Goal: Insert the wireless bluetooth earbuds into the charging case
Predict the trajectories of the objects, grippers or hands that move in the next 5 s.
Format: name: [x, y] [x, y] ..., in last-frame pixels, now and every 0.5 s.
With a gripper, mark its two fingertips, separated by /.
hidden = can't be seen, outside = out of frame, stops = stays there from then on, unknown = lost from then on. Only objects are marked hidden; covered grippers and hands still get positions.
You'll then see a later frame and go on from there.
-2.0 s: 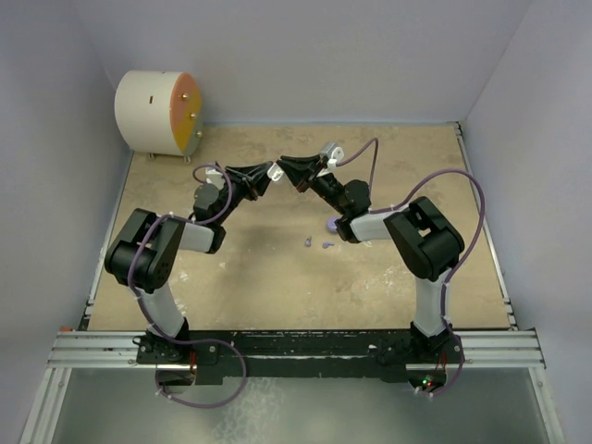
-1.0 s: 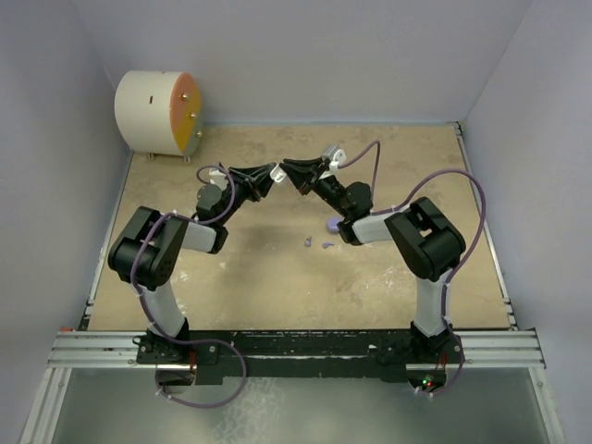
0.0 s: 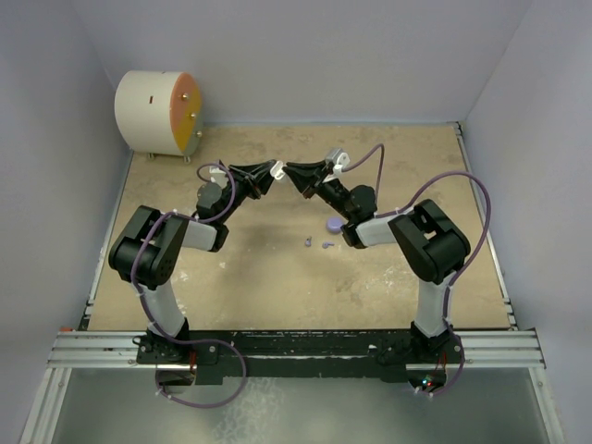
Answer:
white charging case: [278, 171] [278, 169] [278, 175] [276, 178] [274, 182] [272, 185] stops
robot's left gripper: [277, 166]/[275, 162] [276, 165]/[274, 160] [276, 171]/[274, 167] [273, 174]/[272, 170] [270, 179]/[270, 174] [267, 180]/[268, 175] stops
robot's right gripper: [283, 166]/[285, 164] [285, 170]/[293, 161] [299, 168]/[310, 158] [300, 162]/[312, 153] [284, 158]/[303, 149] [285, 187]/[305, 179] [280, 193]/[299, 185] [279, 194]/[298, 186] [276, 192]/[295, 185] [280, 191]/[299, 184] [283, 192]/[302, 185]

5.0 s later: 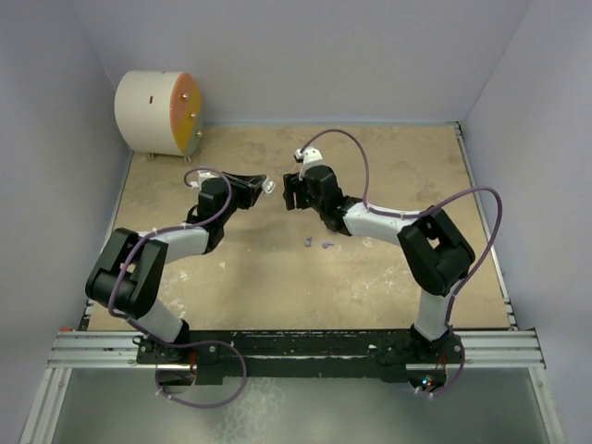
white charging case: [268, 186] [272, 177] [276, 177] [279, 174] [282, 173] [278, 176] [270, 181] [273, 183] stops
robot's left gripper: [264, 181]/[264, 177] [269, 178]/[269, 173] [269, 175]/[269, 170] [275, 174]/[274, 169] [277, 174]/[276, 169] [275, 174]/[274, 169] [264, 190]/[265, 186] [266, 181]/[268, 177] [260, 183]/[267, 172] [243, 183]/[252, 169] [234, 184]/[243, 169]
robot's right gripper: [285, 194]/[304, 188] [285, 190]/[303, 182] [278, 188]/[296, 180] [277, 191]/[295, 183] [280, 182]/[299, 176] [290, 188]/[310, 182] [310, 173]/[333, 169] [313, 198]/[334, 194] [318, 219]/[341, 216] [320, 224]/[343, 222] [307, 228]/[329, 225]

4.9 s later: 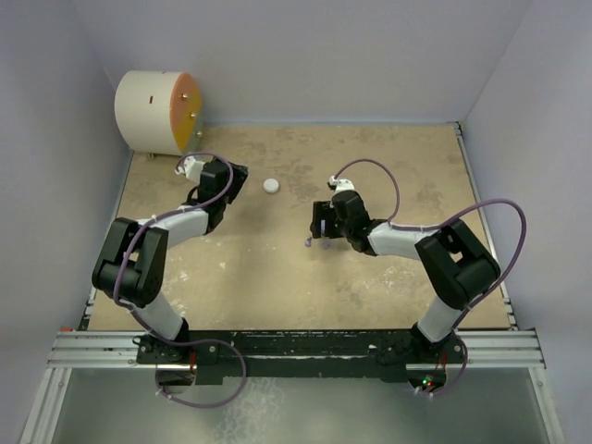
purple charging case: [327, 226] [308, 231] [304, 229] [302, 229] [293, 229] [298, 226] [300, 225] [302, 226] hidden hidden [283, 210]
robot's left gripper: [236, 183]/[244, 168] [227, 188]/[236, 173] [223, 192]/[232, 177] [222, 196]/[231, 181] [217, 195]/[225, 179] [220, 196]/[229, 181] [225, 198]/[235, 183] [227, 200]/[236, 185] [229, 199]/[237, 185] [257, 208]/[265, 197] [265, 205]/[271, 195]
robot's right gripper: [311, 227]/[333, 225] [292, 235]/[313, 231] [290, 234]/[311, 230] [287, 233]/[308, 228] [278, 233]/[299, 227] [290, 226]/[313, 218] [293, 228]/[312, 215] [291, 229]/[307, 216] [292, 224]/[303, 215] [285, 212]/[296, 201] [277, 216]/[287, 204]

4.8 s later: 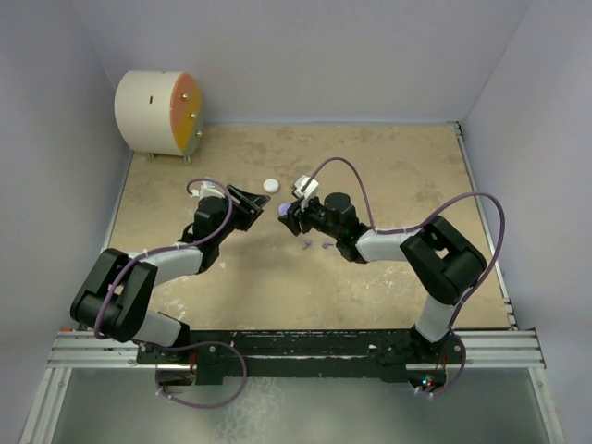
purple charging case: [285, 211] [280, 208] [274, 203] [273, 203] [273, 203] [274, 202] [274, 201] [274, 201] [273, 201] [275, 199] [278, 196]
robot's left gripper: [262, 208]/[268, 198] [270, 202]/[275, 193] [271, 200]/[275, 194] [264, 198]/[268, 192] [264, 198]/[267, 193] [263, 198]/[267, 193] [267, 202]/[270, 198] [268, 201]/[270, 198] [264, 198]/[265, 195] [267, 196]/[269, 194] [270, 194]/[272, 192]
robot's right gripper: [279, 216]/[289, 205] [273, 217]/[282, 204] [267, 209]/[276, 198] [266, 208]/[276, 198] [268, 210]/[277, 200] [269, 208]/[278, 198] [269, 207]/[279, 198] [269, 207]/[279, 198] [283, 198]/[304, 180] [288, 198]/[311, 184] [287, 189]/[311, 175]

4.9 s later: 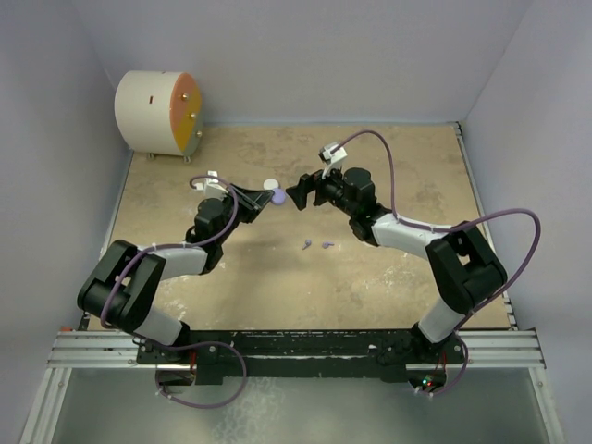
purple charging case: [278, 196] [277, 193] [273, 189] [266, 189] [265, 194] [264, 196] [263, 199] stops
robot's left gripper: [270, 194]/[272, 192] [271, 191]/[273, 189] [272, 190]/[273, 187] [259, 185]/[259, 182] [259, 193]/[258, 189] [258, 194]/[257, 191] [257, 198]/[256, 195] stops
robot's right gripper: [287, 189]/[311, 176] [280, 199]/[303, 186] [281, 201]/[304, 187] [297, 212]/[321, 201] [297, 225]/[319, 215] [297, 234]/[315, 227] [295, 244]/[311, 239] [294, 248]/[311, 242] [293, 249]/[309, 243] [290, 246]/[306, 241] [292, 243]/[305, 239]

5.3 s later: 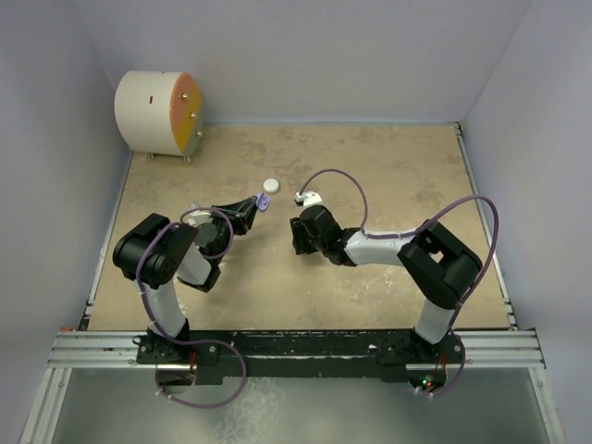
robot's right gripper: [294, 243]/[307, 239] [295, 242]/[304, 239] [295, 244]/[304, 241] [296, 244]/[304, 242] [297, 245]/[304, 243] [298, 245]/[303, 244] [298, 243]/[302, 242] [295, 222]/[299, 220] [294, 211]/[298, 210] [293, 207]/[297, 206] [295, 200]/[299, 199]

